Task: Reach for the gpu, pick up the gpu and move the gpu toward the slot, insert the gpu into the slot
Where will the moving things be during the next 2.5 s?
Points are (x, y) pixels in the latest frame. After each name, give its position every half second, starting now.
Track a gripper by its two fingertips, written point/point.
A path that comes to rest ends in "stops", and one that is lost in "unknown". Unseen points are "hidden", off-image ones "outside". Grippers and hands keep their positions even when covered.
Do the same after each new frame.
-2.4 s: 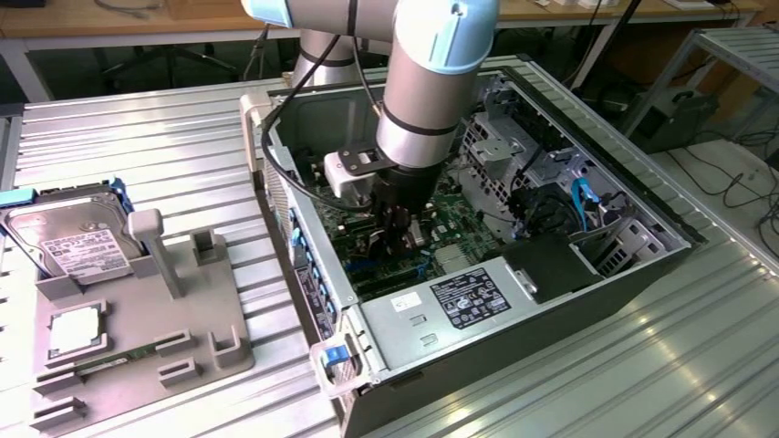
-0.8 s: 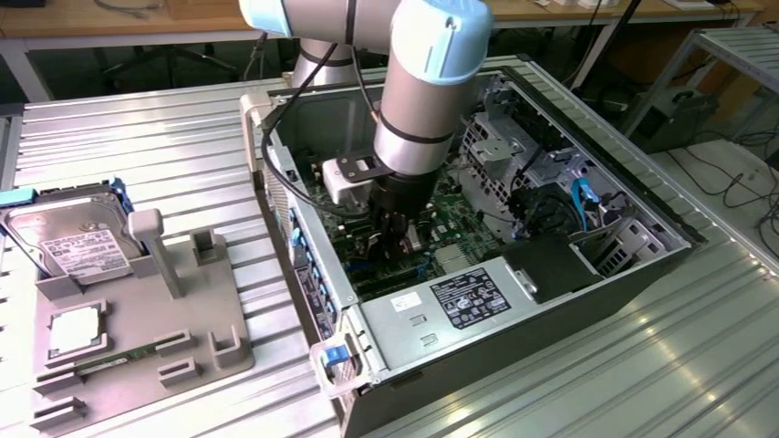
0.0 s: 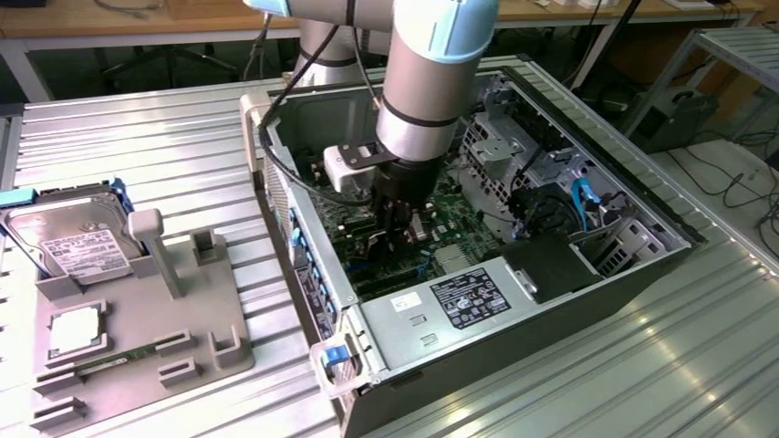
gripper: (383, 237)/(391, 252) (387, 224)/(395, 239) (389, 214)/(398, 230) (394, 222)/(394, 222) stops

